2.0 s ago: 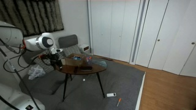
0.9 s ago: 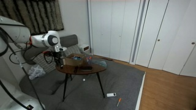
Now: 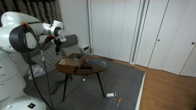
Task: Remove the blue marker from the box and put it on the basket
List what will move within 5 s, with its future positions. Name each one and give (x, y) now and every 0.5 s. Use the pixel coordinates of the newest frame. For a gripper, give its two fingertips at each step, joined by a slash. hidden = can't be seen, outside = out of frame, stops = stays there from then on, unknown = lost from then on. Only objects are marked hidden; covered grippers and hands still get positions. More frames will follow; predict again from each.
gripper: (58, 55)/(59, 51) (62, 51)/(65, 47) (62, 51)/(65, 47) (64, 52)/(67, 49) (67, 55)/(70, 51) (68, 55)/(71, 52) (70, 55)/(73, 52) (73, 56)/(75, 53) (74, 57)/(76, 55) (74, 58)/(76, 56) (75, 58)/(75, 57)

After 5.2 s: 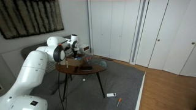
blue marker: (77, 58) (77, 54) (80, 53) (84, 51) (86, 53) (87, 55) (89, 56) stops
gripper: (75, 58)/(75, 57) (74, 55)/(75, 54) (76, 52)/(77, 51) (82, 51)/(83, 50) (85, 53)/(86, 52) (86, 56)/(87, 55) stops

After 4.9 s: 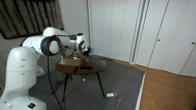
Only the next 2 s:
gripper: (87, 56)/(88, 55) (87, 56)/(88, 55) (83, 54)/(86, 50) (75, 53)/(78, 49) (73, 55)/(73, 51)

